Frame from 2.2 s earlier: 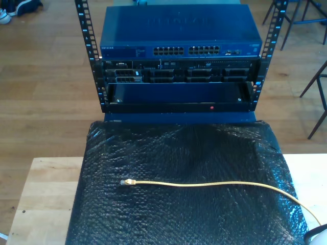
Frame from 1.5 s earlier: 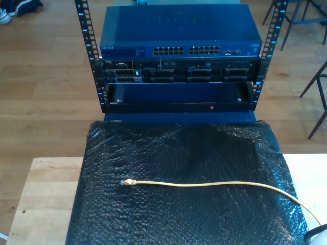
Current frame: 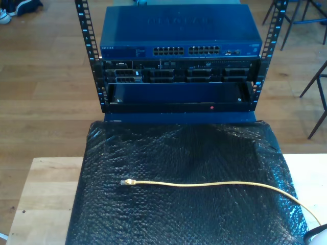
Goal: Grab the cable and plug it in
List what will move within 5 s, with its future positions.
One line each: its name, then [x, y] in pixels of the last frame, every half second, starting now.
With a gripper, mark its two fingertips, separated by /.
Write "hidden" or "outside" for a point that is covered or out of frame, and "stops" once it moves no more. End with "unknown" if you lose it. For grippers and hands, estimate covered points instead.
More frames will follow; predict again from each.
robot's left gripper: outside outside outside outside outside outside outside outside outside outside [29, 237]/outside
robot's right gripper: outside outside outside outside outside outside outside outside outside/[326, 125] [278, 149]/[278, 118] [247, 148]/[247, 117]

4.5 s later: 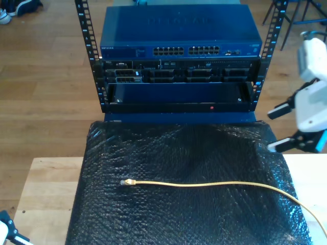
robot's left gripper: outside [29, 237]/outside [36, 231]/outside [33, 227]/outside [36, 226]/outside [38, 229]/outside stops
robot's right gripper: [278, 149]/[278, 118] [247, 148]/[247, 117] [225, 165]/[222, 135] [188, 169]/[186, 140] [170, 166]/[170, 138] [154, 170]/[154, 143] [143, 178]/[143, 150] [141, 189]/[143, 161] [138, 192]/[140, 165] [137, 194]/[139, 170] [140, 189]/[141, 171]

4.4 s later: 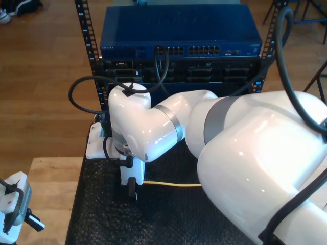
robot's right gripper: [138, 196]/[139, 170] [139, 190]/[140, 171] [136, 189]/[137, 172] [136, 192]/[137, 175] [137, 190]/[138, 176] [140, 188]/[140, 176] [140, 187]/[140, 179] [140, 186]/[141, 180] [140, 185]/[140, 181] [140, 183]/[140, 179] [144, 176]/[144, 172]

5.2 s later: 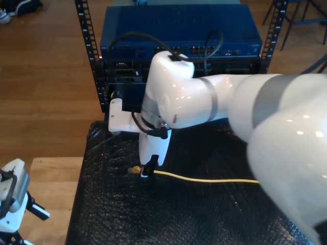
yellow ethernet cable: [232, 181] [245, 184] [256, 186] [260, 187] [262, 179] [262, 174] [261, 175] [260, 177] [259, 178] stops
robot's left gripper: [43, 219]/outside [70, 197]/[62, 229] [111, 174]/[103, 204] [142, 144]/[137, 170] [167, 127]/[161, 153] [176, 125]/[171, 151] [185, 119]/[181, 146] [188, 119]/[183, 147] [189, 118]/[185, 145] [189, 121]/[185, 144] [189, 124]/[186, 145]
robot's right gripper: [149, 173]/[149, 169] [183, 169]/[183, 165] [211, 165]/[211, 160] [220, 161]/[221, 157] [226, 148]/[227, 143] [224, 139]/[224, 134] [221, 134]/[221, 129] [211, 136]/[211, 132] [209, 139]/[209, 135] [207, 141]/[208, 137] [206, 142]/[207, 138]

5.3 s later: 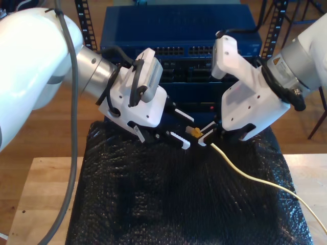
yellow ethernet cable: [257, 180] [257, 180] [257, 180] [257, 180] [257, 180] [257, 180] [257, 180] [258, 179] [259, 177] [260, 175] [260, 172]
robot's left gripper: [187, 124]/[184, 143] [187, 123]/[185, 140] [187, 126]/[186, 139] [188, 127]/[186, 138] [188, 128]/[187, 137] [189, 130]/[188, 137] [190, 131]/[189, 135] [190, 135]/[189, 138] [195, 129]/[194, 132] [194, 123]/[194, 126] [190, 119]/[189, 122]
robot's right gripper: [207, 142]/[207, 138] [206, 142]/[207, 138] [206, 142]/[207, 138] [206, 143]/[206, 139] [206, 143]/[206, 139] [206, 143]/[206, 139] [206, 143]/[206, 139] [204, 140]/[205, 136] [212, 133]/[214, 115] [225, 127]/[226, 94] [228, 126]/[226, 82]

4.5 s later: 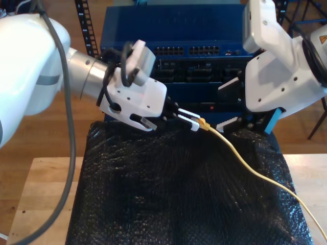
yellow ethernet cable: [260, 175] [260, 172] [260, 170] [260, 168] [261, 165] [261, 162] [262, 160] [261, 160] stops
robot's left gripper: [194, 123]/[194, 126] [190, 119]/[189, 122] [190, 112]/[189, 113] [190, 113]/[189, 114] [192, 109]/[190, 109] [190, 102]/[188, 102] [188, 98]/[186, 98] [187, 99]/[184, 99] [186, 99]/[183, 99] stops
robot's right gripper: [225, 127]/[226, 94] [228, 126]/[226, 82] [234, 126]/[229, 77] [233, 127]/[231, 76] [219, 127]/[217, 75] [223, 124]/[222, 71] [217, 124]/[216, 72] [208, 121]/[208, 70] [208, 115]/[208, 71] [207, 109]/[207, 78] [204, 110]/[204, 80]

